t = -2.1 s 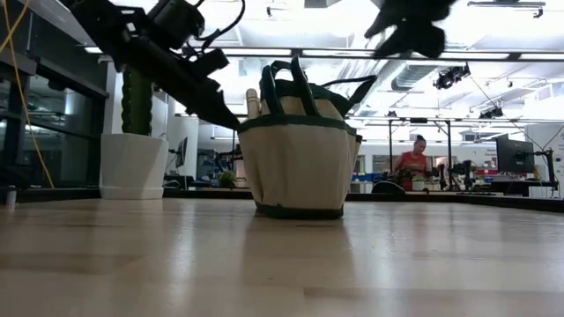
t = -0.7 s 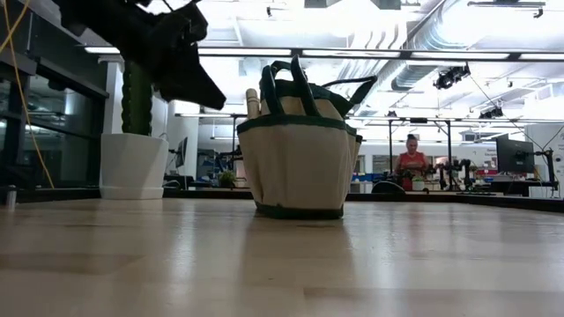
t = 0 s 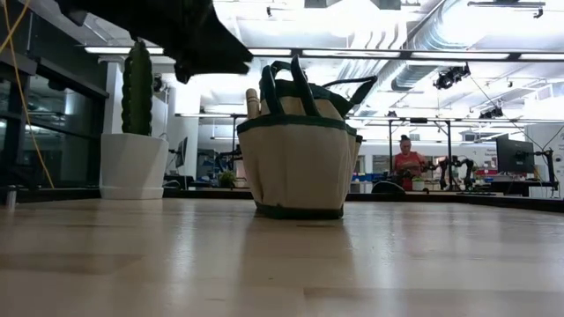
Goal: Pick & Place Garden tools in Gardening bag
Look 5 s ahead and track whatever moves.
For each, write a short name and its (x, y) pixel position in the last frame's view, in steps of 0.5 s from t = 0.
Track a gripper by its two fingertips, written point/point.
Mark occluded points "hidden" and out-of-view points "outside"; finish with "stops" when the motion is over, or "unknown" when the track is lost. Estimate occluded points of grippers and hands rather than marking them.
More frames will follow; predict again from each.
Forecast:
wooden-handled hand rake: hidden hidden hidden hidden (529, 162) (464, 77) (396, 15) (373, 24) (370, 23) (368, 22) (370, 18)
robot's left gripper: (248, 69)/(251, 58) (279, 55)/(284, 42) (274, 27)/(278, 9) (275, 20)/outside outside outside outside outside outside outside outside
robot's right gripper: outside outside outside outside outside (478, 14)/(476, 19) (381, 3)/(385, 3) (366, 26)/(371, 25) (364, 26)/(369, 24) (365, 25)/(369, 23) (366, 20)/(371, 19)

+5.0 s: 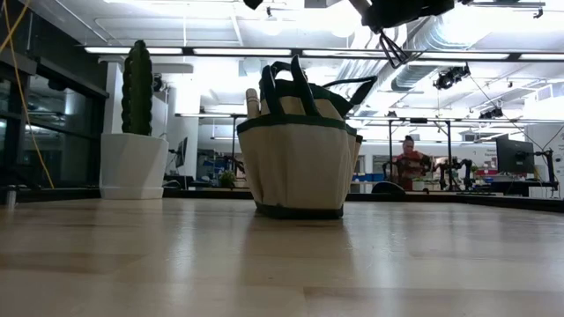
wooden-handled hand rake: (370, 18) (369, 18) (379, 15) (389, 13) (398, 11) (418, 9) (416, 12) (410, 12) (406, 12) (400, 12) (395, 30)
robot's right gripper: (366, 20)/(371, 19) (365, 18)/(370, 17) (364, 20)/(369, 18) (358, 4)/(369, 4) outside outside outside outside outside outside outside/(356, 1)

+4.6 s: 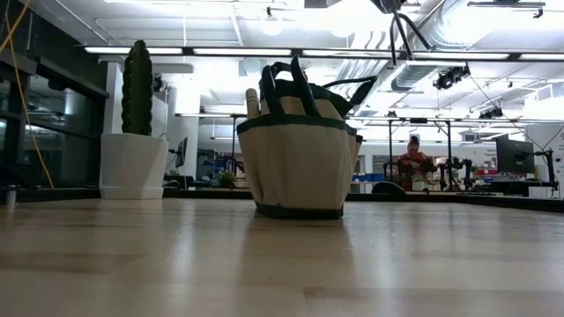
wooden-handled hand rake: (398, 12) (394, 34) (397, 48) (392, 53) (375, 62) (360, 72) (346, 82) (340, 85) stops
robot's left gripper: outside outside (353, 2)/outside (314, 6)/outside (274, 20)/outside (219, 27)/(218, 1) (196, 24)/outside (195, 27)/outside (195, 27)/outside (194, 35)/(194, 7) (194, 35)/(194, 7)
robot's right gripper: outside (362, 4)/(360, 10) (378, 29)/(377, 31) (379, 29)/(378, 32) (360, 44)/(359, 46) (337, 62)/(337, 64) (329, 71)/(330, 73) (328, 61)/(328, 65) (328, 57)/(328, 62) (329, 59)/(330, 64) (329, 63)/(330, 68)

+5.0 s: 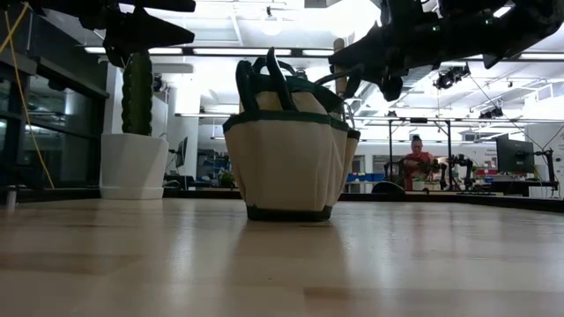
wooden-handled hand rake: (341, 85) (334, 88) (336, 92) (332, 72) (333, 82) (333, 81) (333, 83) (333, 83) (332, 86) (330, 95) (335, 98)
robot's right gripper: (329, 63)/(330, 68) (320, 73)/(321, 77) (324, 74)/(323, 76) (321, 43)/(321, 47) (322, 59)/(322, 63) (322, 59)/(322, 62) (322, 61)/(322, 64) (322, 56)/(321, 60) (321, 60)/(321, 65) (315, 78)/(316, 82) (316, 82)/(318, 85)

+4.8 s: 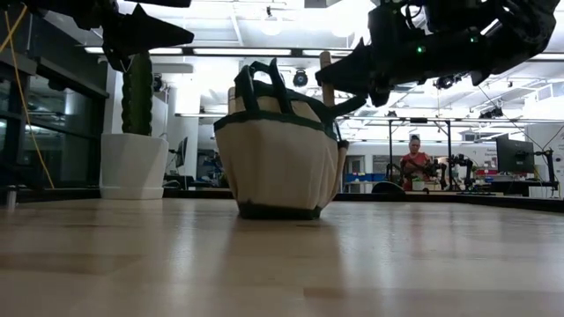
wooden-handled hand rake: (330, 98) (341, 98) (352, 99) (352, 99) (353, 102) (352, 98) (352, 92) (351, 93) (350, 96) (350, 94) (350, 92)
robot's right gripper: (316, 82)/(318, 85) (316, 81)/(317, 85) (315, 71)/(317, 80) (315, 70)/(316, 73) (316, 78)/(317, 79) (315, 55)/(315, 57) (315, 63)/(315, 64) (313, 64)/(313, 65) (309, 63)/(309, 64) (308, 55)/(310, 64) (308, 46)/(310, 57)

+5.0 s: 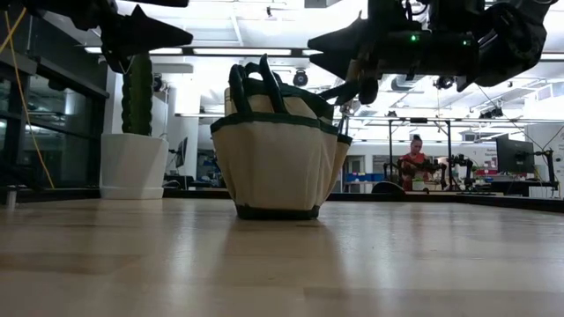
wooden-handled hand rake: (350, 92) (343, 91) (337, 90) (330, 89) (324, 90) (320, 91) stops
robot's left gripper: (192, 37)/(188, 3) (192, 37)/(187, 3) (195, 49)/(192, 17) stops
robot's right gripper: (308, 46)/(310, 57) (309, 37)/(307, 50) (292, 6)/(291, 20) (280, 34)/(280, 46) (266, 40)/(266, 52) (266, 53)/(267, 64) (266, 52)/(267, 64) (274, 54)/(275, 64) (295, 46)/(294, 55) (301, 50)/(296, 68) (310, 52)/(302, 68)

